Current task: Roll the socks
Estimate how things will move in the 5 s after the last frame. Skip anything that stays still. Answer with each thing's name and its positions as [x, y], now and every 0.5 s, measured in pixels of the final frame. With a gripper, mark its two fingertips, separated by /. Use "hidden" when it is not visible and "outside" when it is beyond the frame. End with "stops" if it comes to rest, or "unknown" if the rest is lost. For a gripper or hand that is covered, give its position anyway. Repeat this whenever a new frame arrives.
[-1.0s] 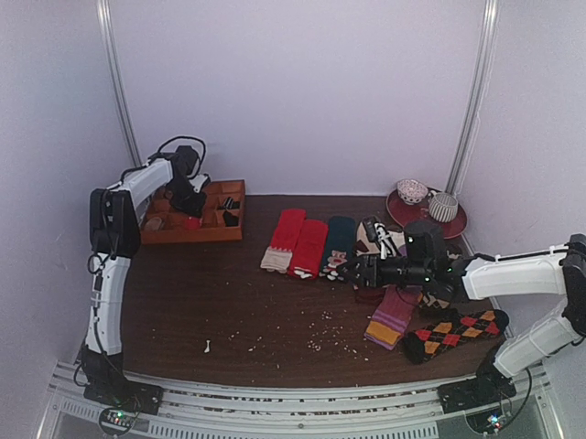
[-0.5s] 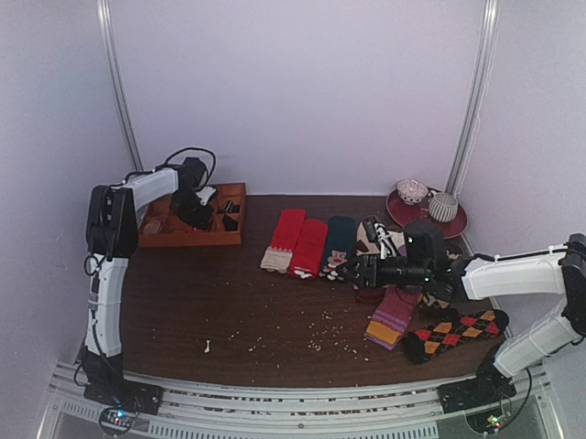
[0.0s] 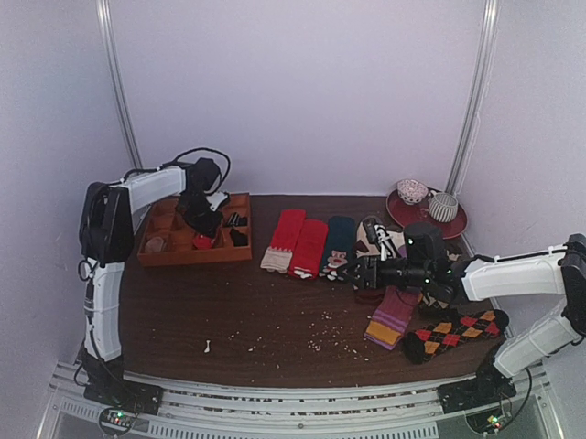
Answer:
rolled red sock: [202, 241] [204, 226] [205, 238] [206, 238] [208, 238] [203, 238] stops
left gripper: [206, 236]/[212, 237] [205, 220]/[212, 221] [203, 231]/[212, 230] [203, 234]/[212, 232] [205, 235]/[213, 233] [200, 236]/[208, 235] [199, 239]/[207, 239] [204, 243]/[211, 244] [206, 244]/[213, 245] [207, 245]/[215, 246] [206, 237]/[213, 239]
right gripper: [337, 269]/[340, 274] [338, 272]/[341, 278] [340, 277]/[342, 283] [341, 279]/[343, 284] [341, 281]/[344, 286] stops

